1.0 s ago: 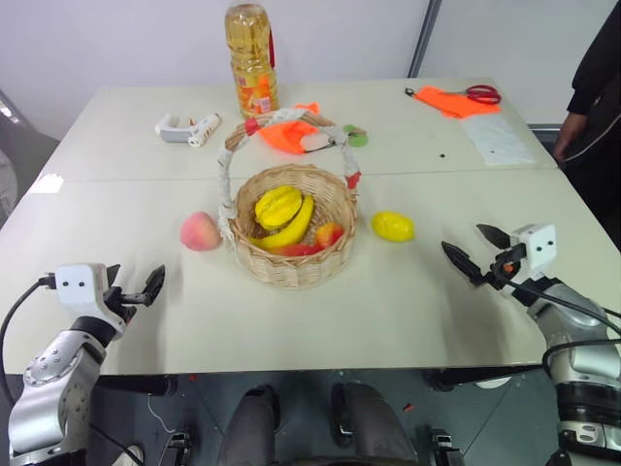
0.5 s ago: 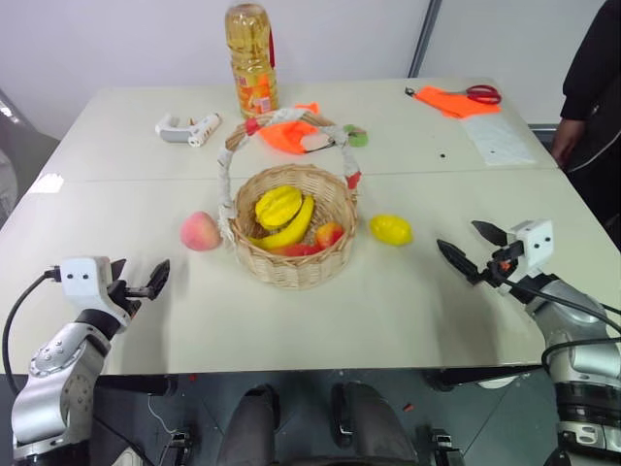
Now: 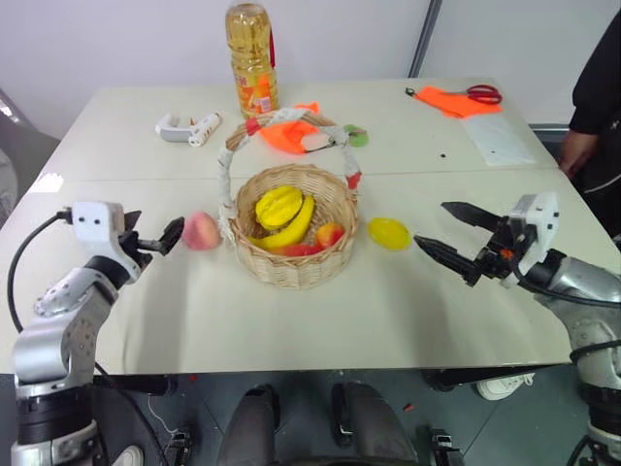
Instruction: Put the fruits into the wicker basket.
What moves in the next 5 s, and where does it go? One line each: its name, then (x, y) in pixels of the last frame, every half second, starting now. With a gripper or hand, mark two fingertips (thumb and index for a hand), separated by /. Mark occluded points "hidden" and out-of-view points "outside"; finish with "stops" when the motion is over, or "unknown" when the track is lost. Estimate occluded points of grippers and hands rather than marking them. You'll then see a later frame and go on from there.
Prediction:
pink peach: (201, 231) (201, 230) (194, 229) (191, 227) (300, 204) (313, 198) (317, 200) (320, 203) (321, 205) (317, 207) (399, 191)
yellow lemon: (389, 233) (389, 233) (390, 233) (394, 232) (391, 233) (383, 231) (357, 226) (331, 220) (303, 215) (286, 225) (367, 196)
wicker basket: (292, 212) (292, 212) (294, 211) (299, 211) (294, 212) (292, 212) (292, 212) (292, 212) (291, 212) (288, 212) (372, 183)
yellow starfruit: (278, 207) (278, 207) (280, 207) (284, 206) (280, 207) (278, 207) (278, 207) (278, 207) (277, 206) (274, 206) (356, 180)
yellow banana: (289, 229) (289, 229) (291, 229) (295, 228) (291, 229) (289, 229) (289, 229) (289, 229) (287, 230) (282, 231) (360, 203)
left gripper: (142, 211)/(183, 217) (181, 213)/(213, 222) (184, 213)/(205, 220) (176, 209)/(197, 220) (283, 189)/(304, 211) (259, 212)/(285, 246) (244, 216)/(270, 249) (228, 220)/(255, 253) (226, 219)/(255, 251) (232, 217)/(260, 249) (245, 215)/(273, 247)
right gripper: (413, 236)/(441, 204) (365, 271)/(380, 217) (349, 273)/(363, 216) (355, 259)/(369, 202) (360, 241)/(378, 190) (370, 241)/(394, 205) (343, 239)/(364, 203) (316, 236)/(334, 201) (309, 212)/(333, 183) (330, 194)/(364, 169) (417, 174)/(441, 160)
human hand: (562, 172)/(570, 180) (582, 195)/(589, 204) (597, 203)/(605, 214) (600, 197)/(608, 207) (573, 175)/(580, 182) (558, 163)/(564, 170) (562, 169)/(568, 175) (566, 175)/(573, 180) (569, 178)/(576, 182) (567, 178)/(573, 182) outside

